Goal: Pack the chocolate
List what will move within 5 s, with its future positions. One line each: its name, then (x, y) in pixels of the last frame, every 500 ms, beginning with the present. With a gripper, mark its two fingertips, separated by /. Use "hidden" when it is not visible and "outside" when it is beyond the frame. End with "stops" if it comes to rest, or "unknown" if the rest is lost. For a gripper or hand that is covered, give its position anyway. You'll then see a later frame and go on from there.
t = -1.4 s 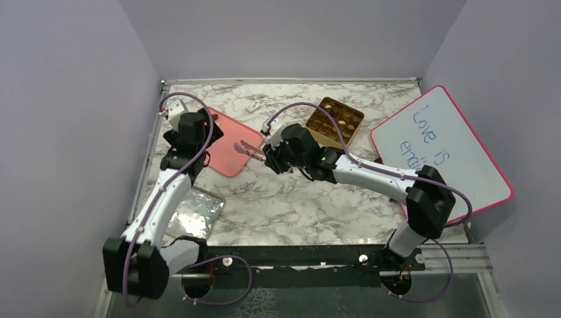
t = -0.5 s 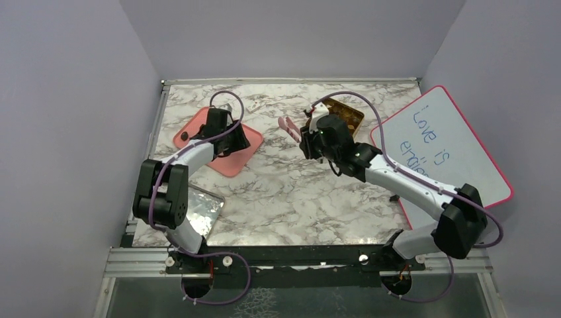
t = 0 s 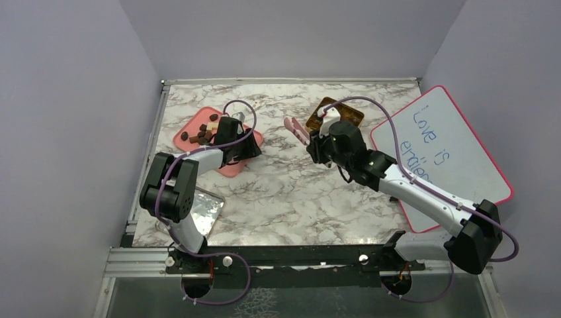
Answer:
pink-tipped tongs: (303, 138) (298, 144) (292, 151) (272, 158) (237, 163) stops
brown chocolate piece: (202, 141) hidden hidden hidden (216, 150) stops
cream chocolate piece: (215, 128) (222, 131) (228, 134) (232, 135) (232, 135) hidden hidden hidden hidden hidden hidden
dark oval chocolate: (214, 117) (220, 121) (227, 124) stops
round brown chocolate: (202, 138) hidden hidden hidden (216, 148) stops
cream square chocolate: (209, 127) (216, 130) (222, 133) (226, 135) (226, 135) (226, 135) hidden hidden hidden hidden hidden
dark square chocolate: (202, 127) hidden hidden (219, 136) stops
pink tray: (218, 141) (225, 145) (231, 150) (235, 152) stops
robot's left gripper: (251, 154)/(261, 152) (265, 165)/(275, 162) (252, 138)/(268, 135) (206, 137)/(234, 137) (176, 149)/(206, 145) stops
robot's right gripper: (308, 147)/(315, 144) (311, 148)/(318, 145) (304, 157)/(311, 154) (274, 163)/(280, 160) (238, 169)/(245, 165) (231, 173)/(238, 168) (232, 176)/(238, 171) (237, 179)/(244, 174) stops

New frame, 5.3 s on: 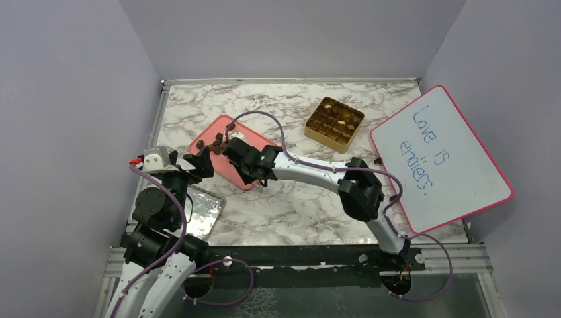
pink-tipped tongs: (238, 164) (273, 147) (308, 129) (323, 125) (324, 127) (326, 127) (320, 132) (296, 152) (276, 165) (267, 162) (252, 152)
brown chocolate piece: (223, 152) (260, 132) (298, 113) (314, 110) (316, 115) (316, 119) hidden hidden (316, 119) stops
robot's left gripper: (177, 150)/(207, 146) (188, 152)/(216, 151) (189, 153)/(218, 153) (189, 153)/(219, 153) (190, 153)/(219, 154) (190, 153)/(219, 154) (212, 156)/(237, 156) (236, 144)/(257, 139) (229, 149)/(250, 142) (216, 149)/(240, 144) (189, 154)/(216, 152)
robot's right gripper: (245, 177)/(249, 175) (268, 161)/(271, 159) (309, 135)/(313, 134) (323, 129)/(327, 129) (324, 133)/(330, 132) (325, 131)/(331, 130) (323, 139)/(329, 138) (291, 163)/(296, 159) (280, 168)/(284, 163) (272, 167)/(277, 162) (253, 156)/(258, 151)

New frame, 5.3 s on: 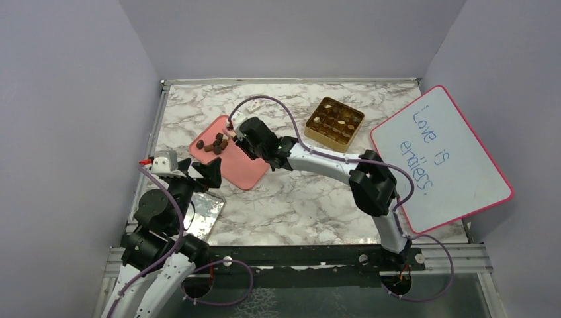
pink-tipped tongs: (246, 143) (252, 141) (247, 142) (245, 141) (247, 143) (254, 148) (261, 147) (277, 145) (300, 139) (322, 132) (330, 132)
cream chocolate piece: (232, 135) (232, 135) (229, 134) (227, 134) (227, 135) (234, 140) (240, 137) (258, 134) (284, 125) (310, 117) (319, 118)
robot's right gripper: (247, 147)/(252, 141) (254, 146)/(258, 140) (251, 148)/(255, 142) (248, 147)/(252, 142) (251, 149)/(254, 145) (259, 153)/(262, 150) (265, 153)/(268, 150) (278, 154)/(281, 151) (303, 144)/(307, 142) (327, 136)/(332, 135) (336, 136)/(342, 135)

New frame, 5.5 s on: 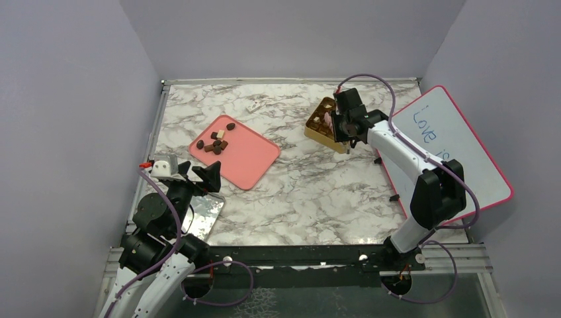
pink-tipped tongs: (337, 132) (337, 134) (335, 132) (308, 134) (281, 136) (259, 138) (255, 137) (251, 136) (249, 136) (252, 136) (257, 139)
robot's right gripper: (337, 137)/(343, 136) (336, 139)/(344, 138) (334, 136)/(342, 135) (324, 134)/(331, 132) (286, 146)/(292, 142) (260, 142)/(265, 137) (253, 138)/(259, 133) (249, 140)/(255, 135) (248, 140)/(253, 135) (251, 145)/(254, 141) (258, 146)/(261, 143)

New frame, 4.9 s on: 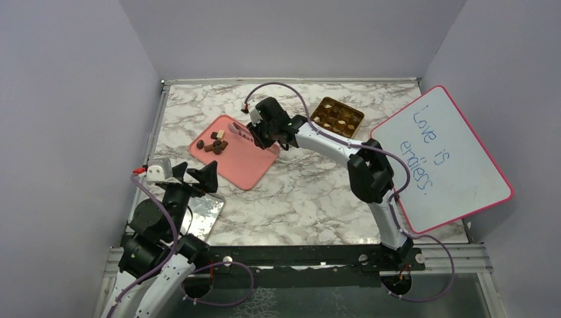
pink-tipped tongs: (254, 137) (269, 143) (299, 141) (338, 134) (346, 138) (346, 138) (345, 137) (331, 138) (287, 149) (245, 162) (237, 161)
dark oval chocolate: (234, 127) (251, 131) (284, 125) (329, 114) (337, 120) (337, 121) (337, 121) hidden (337, 121) stops
robot's left gripper: (187, 162)/(215, 161) (198, 160)/(225, 160) (205, 162)/(233, 164) (207, 162)/(235, 165) (207, 162)/(235, 165) (207, 162)/(235, 165) (207, 162)/(235, 165) (204, 162)/(231, 164) (182, 162)/(210, 160) stops
robot's right gripper: (256, 145)/(259, 141) (271, 150)/(274, 147) (302, 151)/(307, 149) (338, 140)/(344, 139) (346, 143)/(353, 142) (346, 143)/(354, 142) (346, 142)/(353, 141) (329, 143)/(336, 142) (286, 157)/(291, 154) (246, 168)/(252, 163) (240, 167)/(246, 161)

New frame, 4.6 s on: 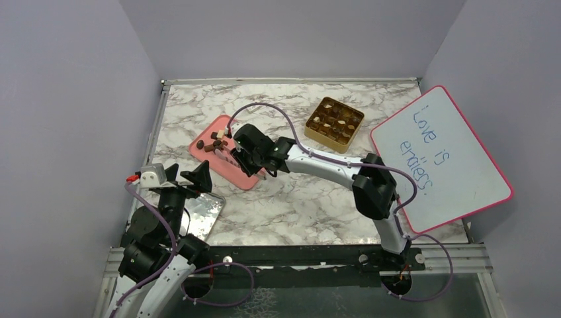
pink-tipped tongs: (239, 163) (237, 161) (234, 158) (231, 157) (231, 157) (233, 159) (247, 165) (266, 160) (301, 150) (334, 145) (352, 147)
round brown chocolate: (216, 150) (216, 150) (216, 148) (215, 147) (214, 147) (216, 148) (228, 151) (248, 144) (287, 130) (323, 123) (342, 125)
robot's left gripper: (177, 163)/(206, 160) (177, 163)/(206, 160) (177, 163)/(206, 160) (178, 163)/(206, 160) (177, 163)/(206, 160) (176, 164)/(204, 161) (177, 163)/(205, 160) (186, 161)/(214, 159) (202, 160)/(229, 161) stops
robot's right gripper: (244, 169)/(250, 163) (240, 167)/(246, 162) (237, 166)/(243, 160) (232, 164)/(237, 158) (234, 164)/(239, 158) (236, 166)/(240, 161) (248, 172)/(252, 168) (264, 172)/(268, 168) (305, 153)/(310, 151) (333, 149)/(339, 147) (353, 154)/(359, 153)

